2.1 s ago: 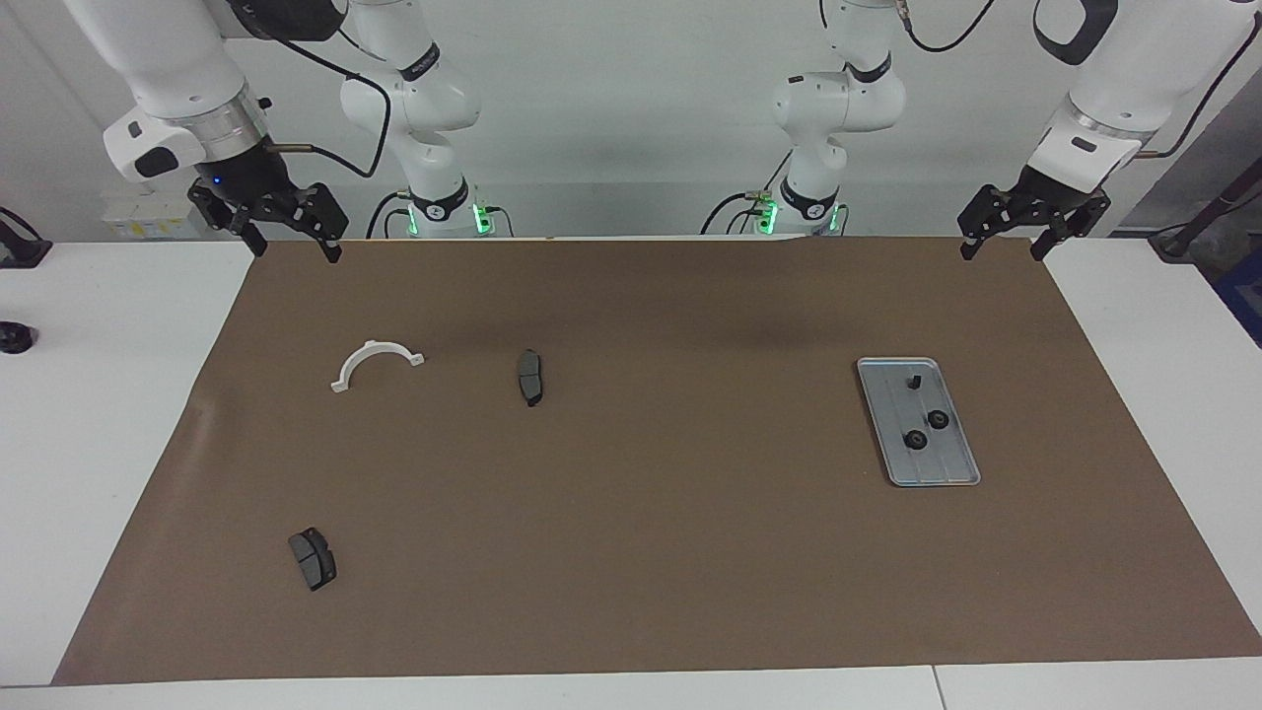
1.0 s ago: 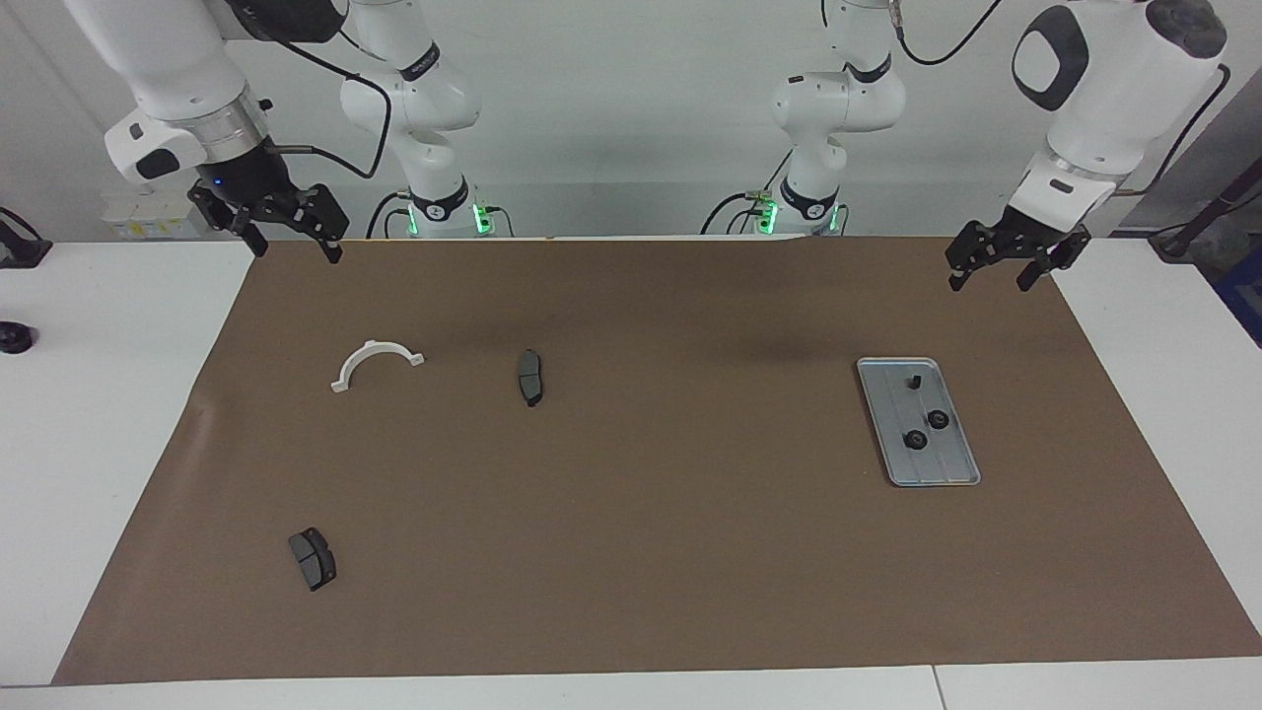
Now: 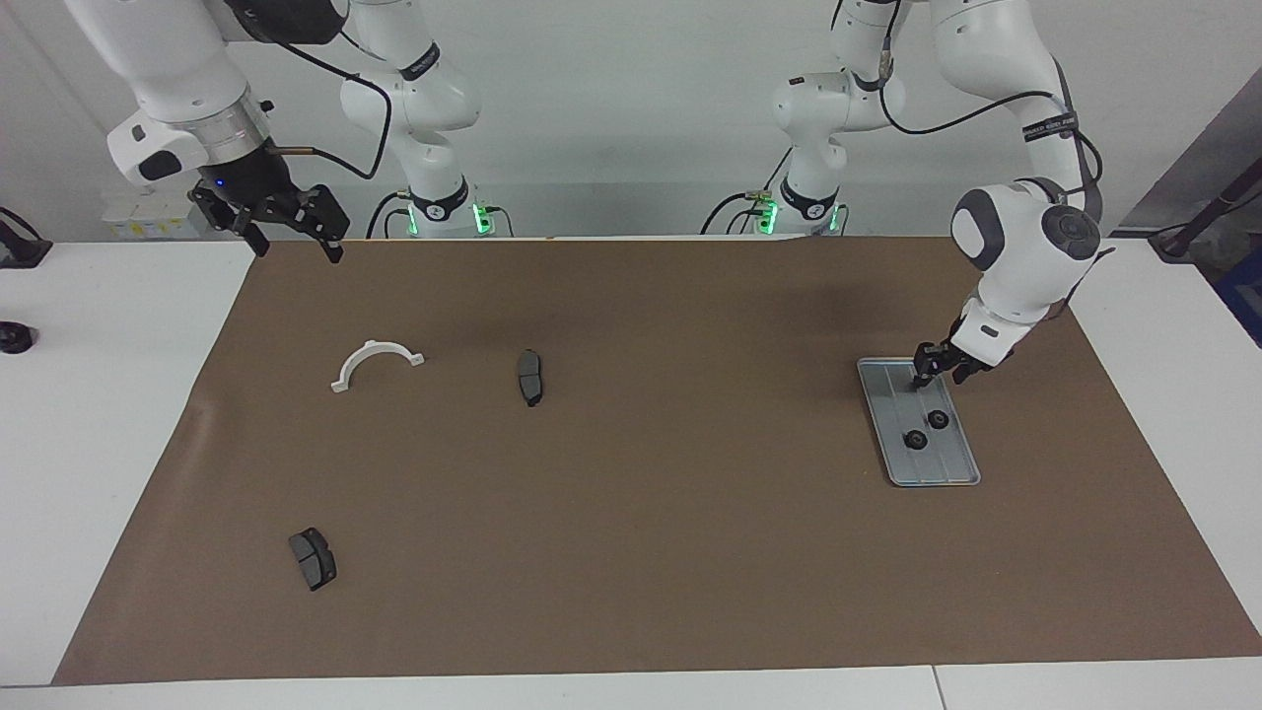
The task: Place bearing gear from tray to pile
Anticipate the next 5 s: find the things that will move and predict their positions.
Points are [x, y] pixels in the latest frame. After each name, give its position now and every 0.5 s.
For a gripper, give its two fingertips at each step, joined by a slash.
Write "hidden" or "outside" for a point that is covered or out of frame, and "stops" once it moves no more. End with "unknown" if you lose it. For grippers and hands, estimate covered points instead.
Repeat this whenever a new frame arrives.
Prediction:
small black bearing gear: [915, 381] [915, 381] [915, 381] [915, 381] [914, 381] [912, 383] [896, 389] [839, 399] [747, 399] [623, 416] [599, 412]
robot's left gripper: [924, 383]/[956, 380] [918, 390]/[944, 387] [912, 387]/[933, 384] [906, 386]/[925, 382] [908, 385]/[921, 382] [911, 384]/[917, 383] [914, 392]/[920, 390] [830, 403]/[837, 401] [699, 401]/[706, 399] [617, 419]/[623, 419] [594, 416]/[601, 416]

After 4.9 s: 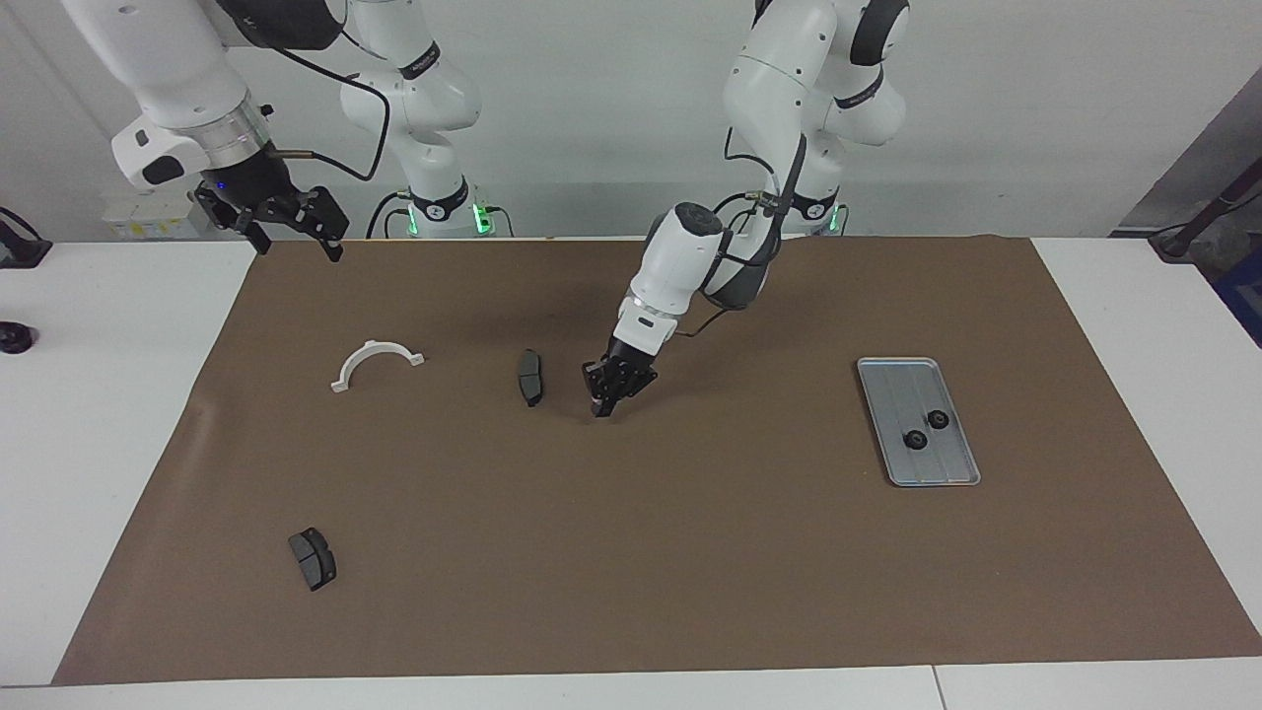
small black bearing gear: [599, 412] [592, 415] [586, 424] [586, 424] [586, 424] [586, 424] [586, 424] [586, 424] [585, 424] [567, 426] [443, 445]
black bearing gear: [915, 438] [915, 438] [915, 438] [915, 438] [915, 438] [915, 438] [915, 438] [914, 438] [911, 440] [918, 438] [835, 434]
robot's left gripper: [594, 416]/[601, 416] [585, 414]/[603, 412] [585, 417]/[621, 414] [669, 442]/[702, 433] [828, 414]/[863, 406] [910, 417]/[947, 411] [915, 445]/[950, 440] [897, 443]/[927, 439] [902, 440]/[922, 438] [908, 439]/[927, 437] [823, 434]/[843, 431]
robot's right gripper: [267, 248]/[334, 256] [267, 248]/[334, 255] [267, 249]/[334, 256] [309, 284]/[380, 286] [483, 360]/[548, 361] [566, 416]/[622, 415] [564, 423]/[603, 420] [570, 425]/[600, 422] [575, 425]/[593, 424] [562, 427]/[576, 426] [432, 444]/[447, 445]

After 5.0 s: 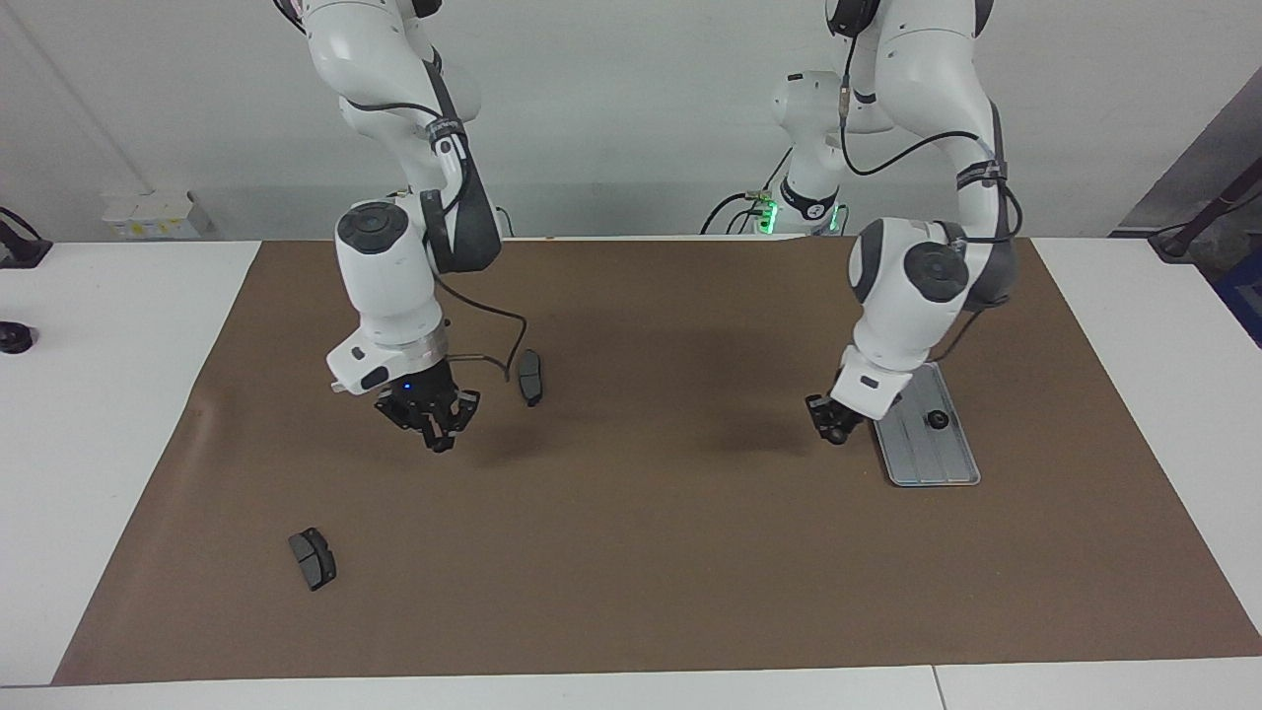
small black bearing gear: [440, 446] [436, 477] [433, 509] stops
black bearing gear: [832, 434] [748, 422] [663, 411] [635, 416] [633, 418] [633, 418] [633, 418] [633, 418] [610, 416] [492, 409] [404, 417]
black bearing gear: [939, 418] [939, 418] [939, 418] [939, 418] [939, 418] [939, 418] [939, 418] [938, 418] [936, 419] [927, 426] [868, 430]
robot's left gripper: [819, 434]/[838, 430] [691, 410]/[711, 407] [632, 410]/[652, 409] [639, 420]/[690, 415] [821, 441]/[870, 430] [937, 431]/[980, 422] [930, 434]/[967, 426] [926, 426]/[955, 420] [928, 424]/[945, 420] [924, 433]/[941, 429] [783, 432]/[800, 426]
robot's right gripper: [429, 445]/[445, 446] [418, 495]/[433, 496] [393, 486]/[444, 489] [398, 406]/[463, 406] [505, 383]/[567, 377] [596, 399]/[651, 391] [608, 418]/[651, 412] [614, 421]/[647, 416] [615, 423]/[635, 420] [460, 409]/[484, 408] [342, 427]/[365, 423]

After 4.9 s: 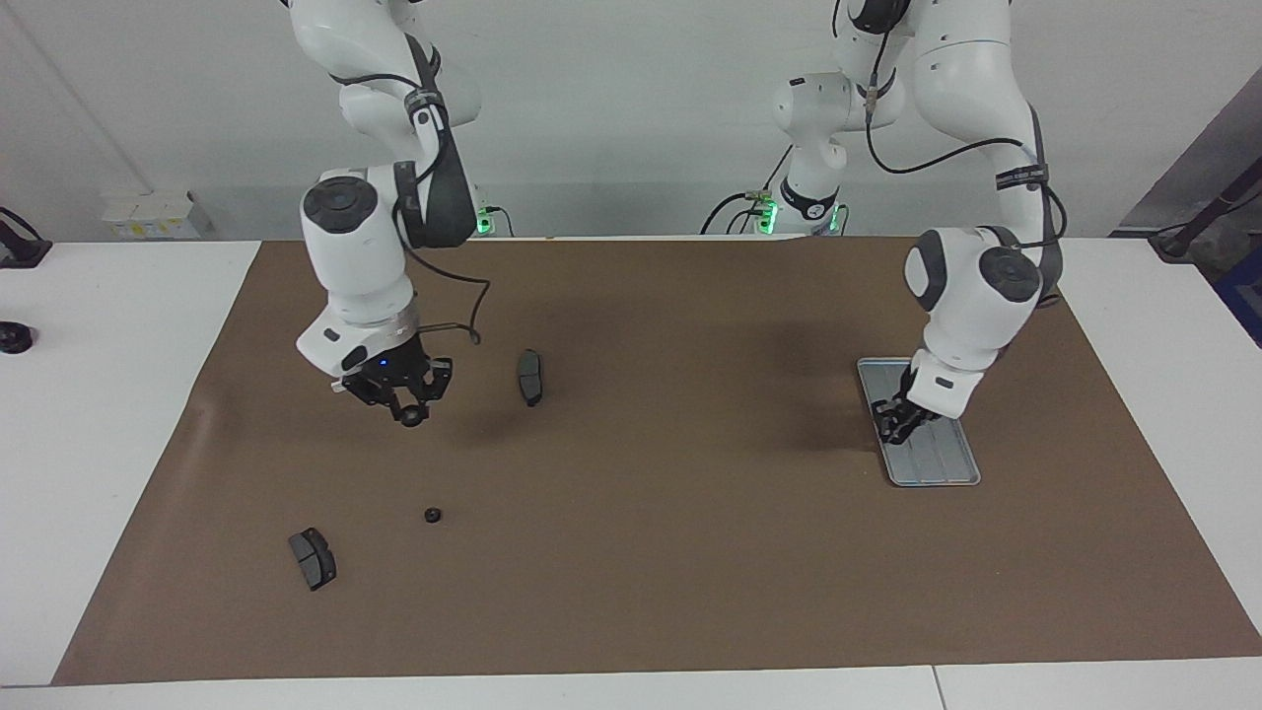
black bearing gear: [410, 414] [355, 440] [366, 449] stops
black bearing gear: [893, 434] [671, 403] [643, 413] [641, 414] [641, 414] [641, 414] [641, 414] [620, 413] [464, 404] [421, 401] [428, 406]
robot's left gripper: [802, 435]/[819, 429] [658, 410]/[677, 406] [624, 415]/[655, 412] [723, 445]/[767, 436] [929, 380]/[975, 373] [991, 329]/[1044, 321] [965, 343]/[1025, 335] [973, 336]/[1035, 328] [961, 292]/[1030, 289] [940, 292]/[1007, 290] [961, 291]/[1026, 287]
robot's right gripper: [348, 425]/[371, 421] [343, 443]/[369, 438] [328, 437]/[388, 429] [462, 395]/[523, 391] [594, 393]/[650, 388] [615, 421]/[657, 415] [626, 420]/[654, 416] [616, 422]/[636, 420] [455, 407]/[477, 406] [411, 408]/[432, 405] [410, 414]/[446, 409]

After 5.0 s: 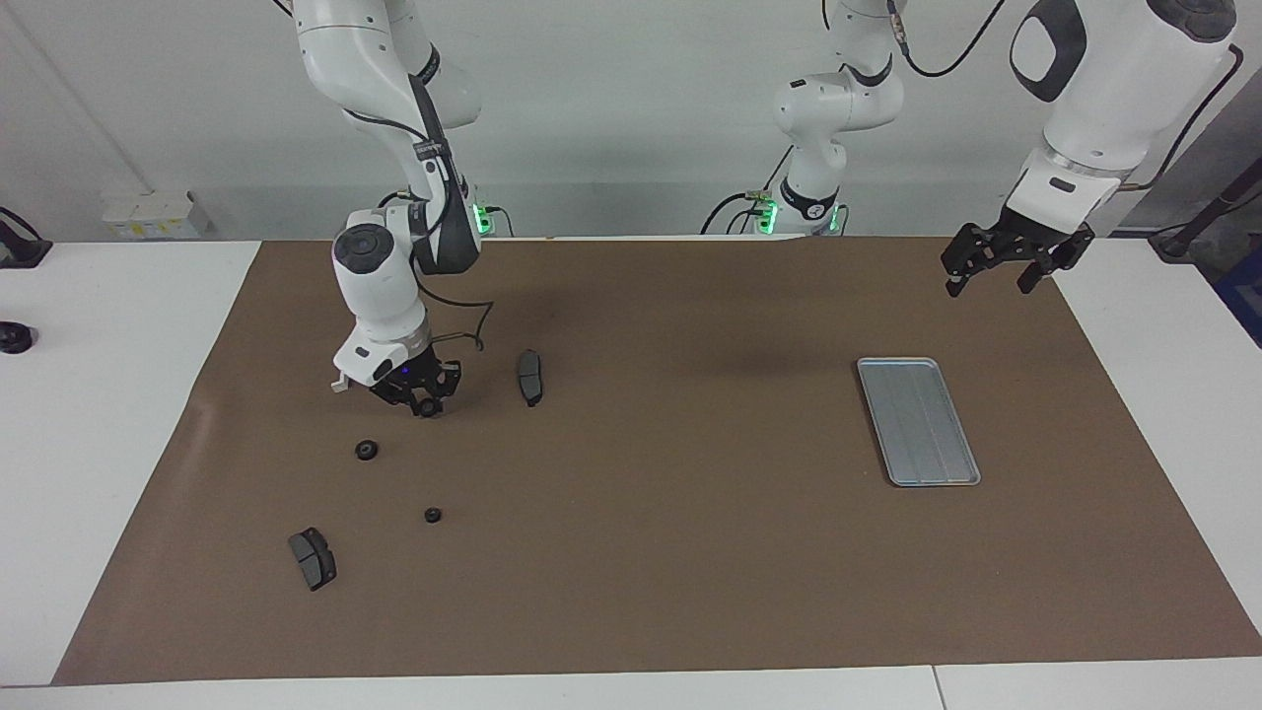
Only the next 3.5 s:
robot's right gripper: [409, 414]/[447, 409] [353, 392]/[413, 398] [299, 322]/[364, 331] [227, 243]/[300, 253] [234, 242]/[307, 248] [240, 238]/[311, 244] stops

